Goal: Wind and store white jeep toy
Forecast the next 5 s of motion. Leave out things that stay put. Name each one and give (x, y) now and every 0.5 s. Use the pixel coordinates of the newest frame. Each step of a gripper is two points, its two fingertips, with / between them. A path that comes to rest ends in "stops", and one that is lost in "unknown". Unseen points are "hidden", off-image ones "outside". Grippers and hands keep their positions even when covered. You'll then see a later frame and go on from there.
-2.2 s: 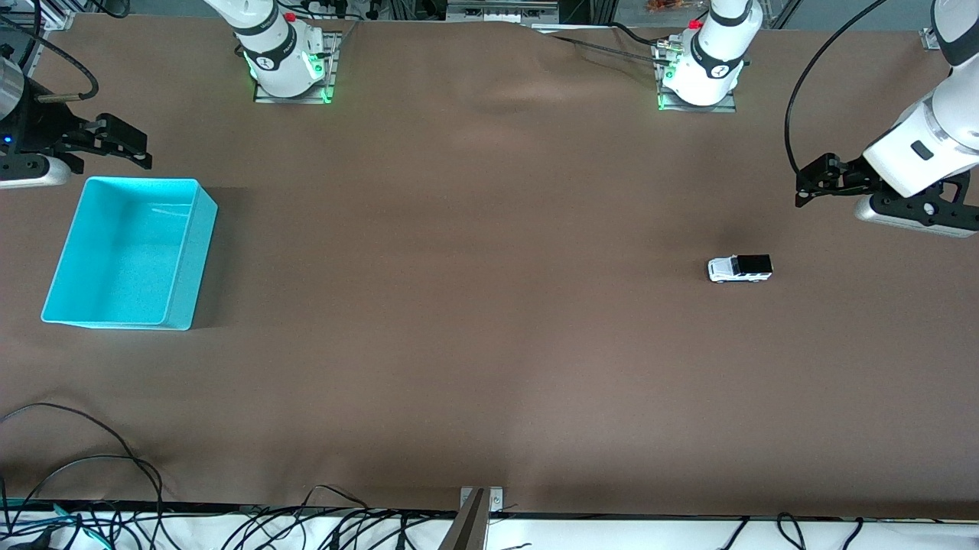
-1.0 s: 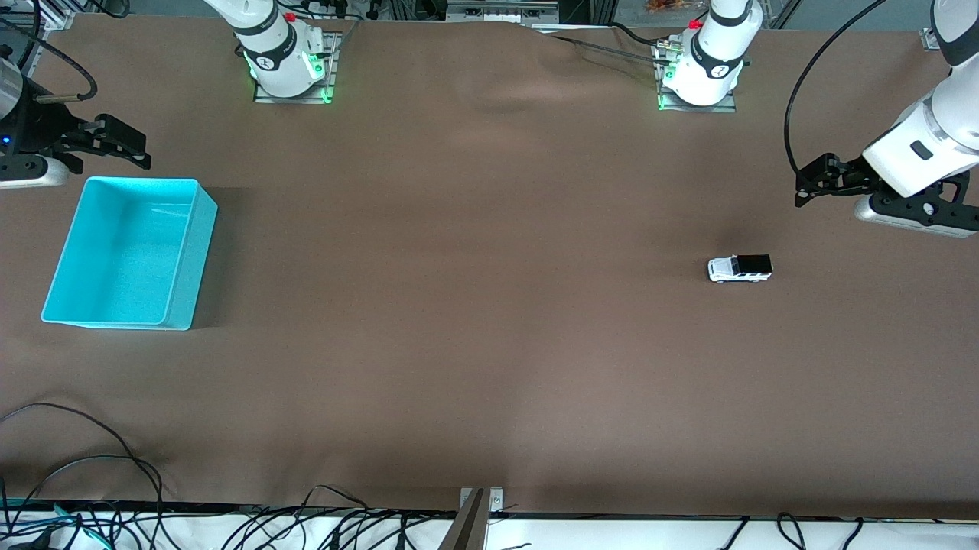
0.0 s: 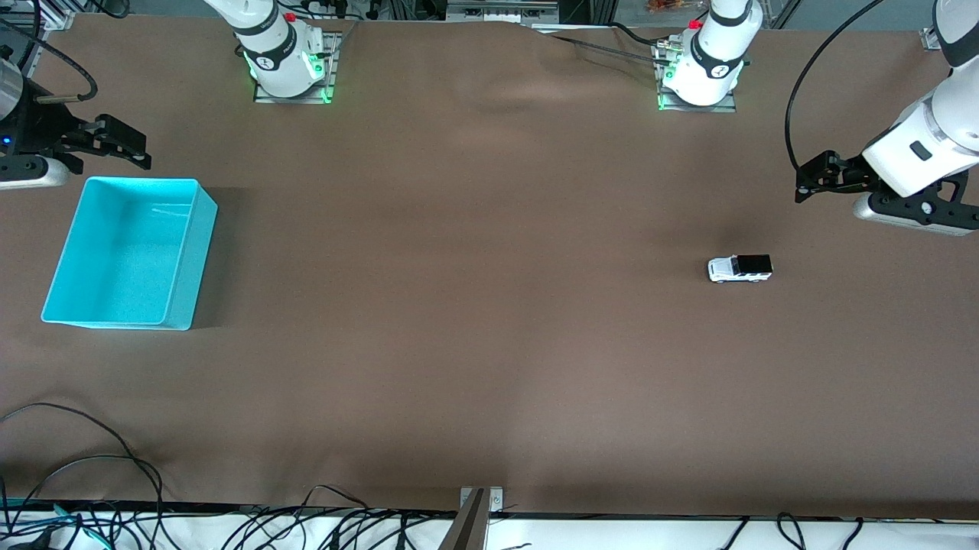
robot's left gripper: (800, 195)/(859, 206) (800, 196)/(860, 206) (804, 195)/(862, 212) (816, 202)/(861, 234) (781, 198)/(799, 240) (761, 211)/(772, 252) (750, 229)/(757, 269) (746, 243)/(752, 282) (739, 244)/(746, 281) (738, 253)/(742, 276) (737, 254)/(740, 275)

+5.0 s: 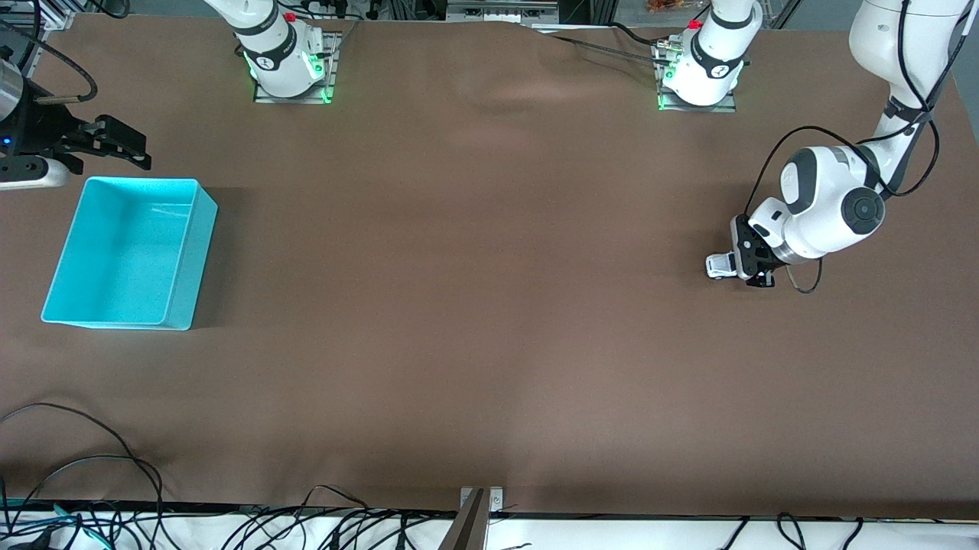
white jeep toy: (737, 266) (763, 265) (788, 265) (812, 266) (814, 266) (816, 266) (817, 266) (817, 266) (817, 266) (834, 267) (836, 267)
robot's left gripper: (737, 254)/(740, 275) (751, 254)/(754, 274) (783, 254)/(785, 274) (814, 256)/(816, 276) (815, 256)/(817, 276) (815, 256)/(817, 276) (817, 256)/(819, 276) (817, 256)/(819, 276) (817, 256)/(819, 276) (839, 258)/(841, 278) (839, 258)/(841, 278)

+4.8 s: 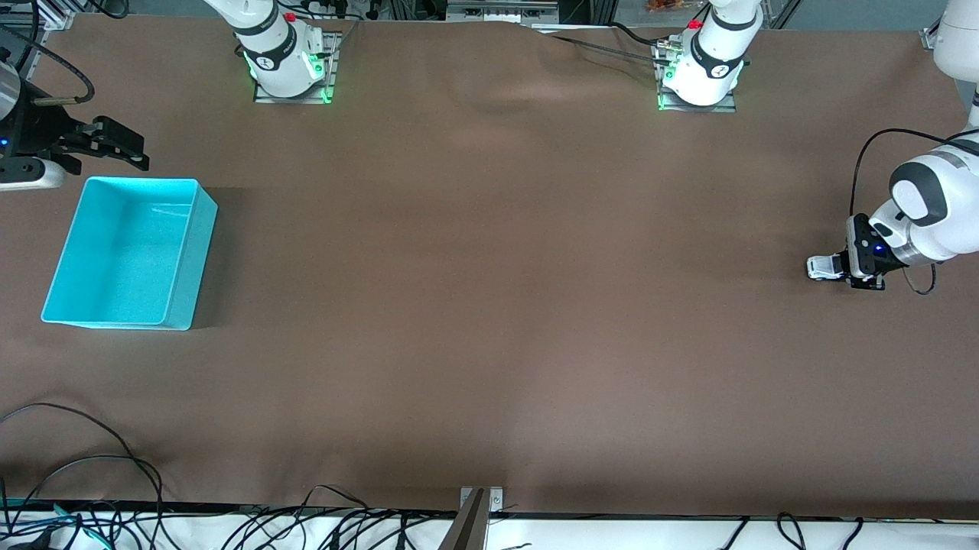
white jeep toy: (838, 267) (833, 267) (818, 266) (768, 263) (688, 258) (584, 255) (478, 251) (373, 248) (310, 247) (250, 246) (245, 246)
robot's left gripper: (839, 258)/(841, 278) (832, 258)/(832, 287) (843, 253)/(841, 290) (858, 258)/(855, 296) (881, 257)/(881, 301) (855, 243)/(866, 291) (789, 226)/(816, 272) (742, 217)/(787, 252) (731, 205)/(785, 231) (750, 198)/(812, 223) (768, 198)/(831, 221)

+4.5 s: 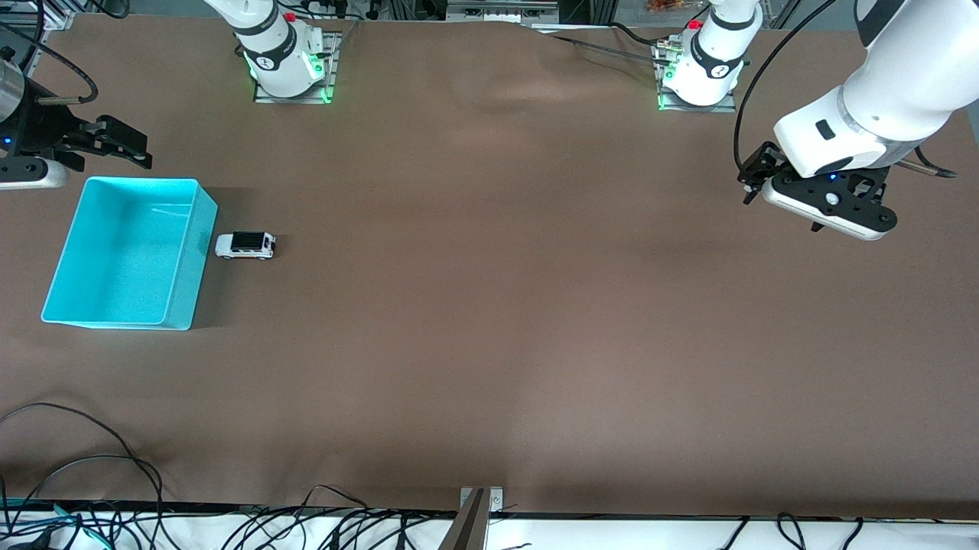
robot's left gripper: (751, 198)/(813, 223) (769, 198)/(831, 221) (781, 200)/(847, 221) (787, 203)/(851, 222) (812, 188)/(878, 204) (828, 168)/(893, 182) (807, 165)/(871, 182) (822, 177)/(889, 191) (823, 177)/(890, 192) (815, 174)/(879, 186) (800, 166)/(862, 177)
robot's right gripper: (85, 165)/(147, 163) (87, 164)/(148, 162) (110, 180)/(167, 178) (145, 201)/(197, 199) (173, 217)/(221, 214) (190, 224)/(236, 222) (208, 225)/(250, 224) (211, 225)/(250, 233) (216, 216)/(246, 238) (224, 223)/(241, 254) (233, 224)/(241, 258)

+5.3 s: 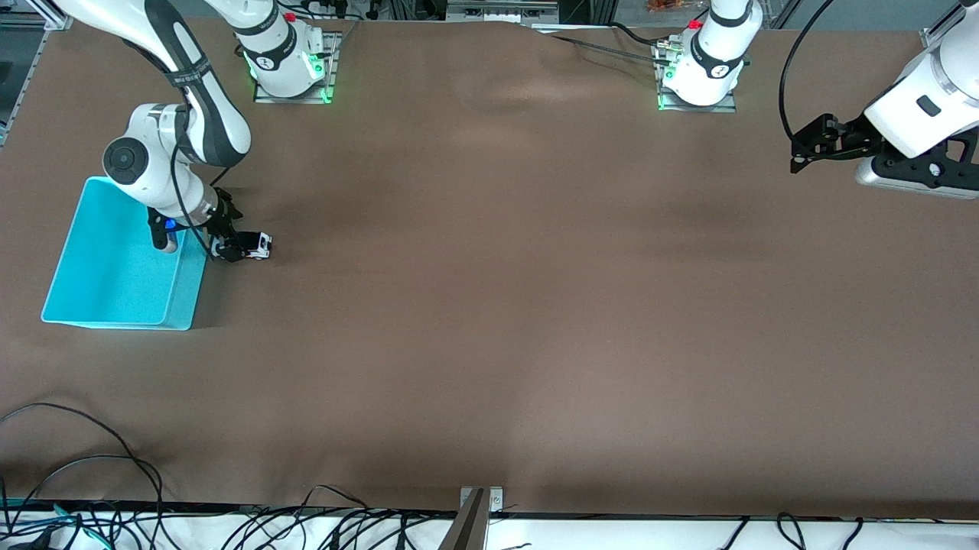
white jeep toy: (242, 246) (240, 244) (238, 243) (236, 242) (233, 241) (222, 235) (170, 229) (118, 223) (123, 232) (135, 240) (135, 241)
robot's left gripper: (796, 166)/(858, 175) (812, 169)/(876, 175) (822, 162)/(888, 168) stops
robot's right gripper: (237, 219)/(244, 254) (239, 220)/(247, 254) (242, 230)/(246, 250) (241, 231)/(244, 250) (235, 228)/(240, 247) (222, 220)/(234, 239) (157, 209)/(175, 226) (101, 201)/(124, 213) (109, 223)/(131, 232) (127, 224)/(149, 232) (125, 224)/(146, 233)

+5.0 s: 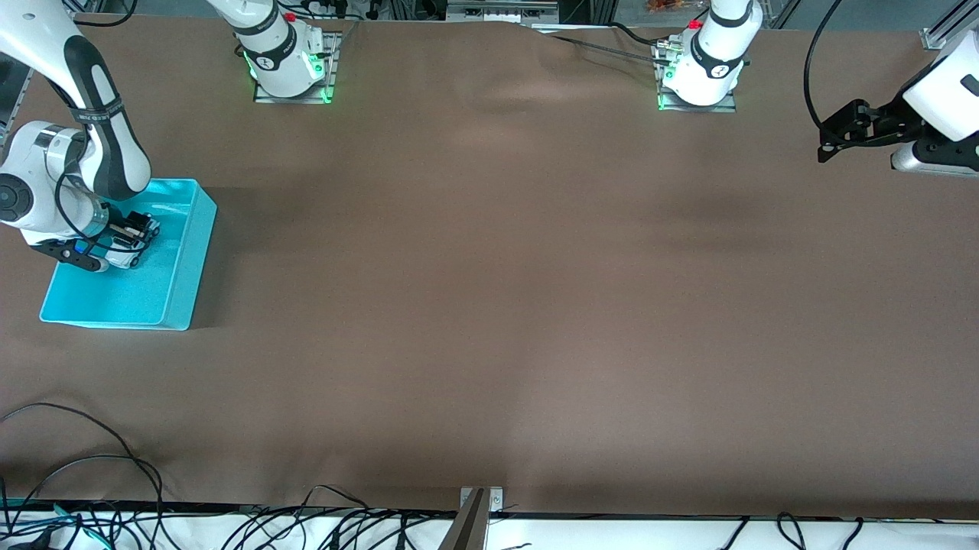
robot's left gripper: (823, 155)/(889, 161) (830, 148)/(898, 155) (834, 145)/(903, 151) (843, 144)/(913, 149) (853, 141)/(925, 146) (847, 146)/(917, 152) (837, 154)/(904, 160) (819, 167)/(883, 175) (805, 179)/(867, 188) stops
robot's right gripper: (125, 224)/(146, 233) (125, 221)/(151, 232) (117, 215)/(155, 231) (98, 203)/(142, 220) (111, 209)/(153, 231) (86, 176)/(136, 196) (85, 152)/(137, 172) (103, 144)/(155, 160) (131, 151)/(185, 164) (117, 152)/(172, 160) (93, 153)/(150, 157)

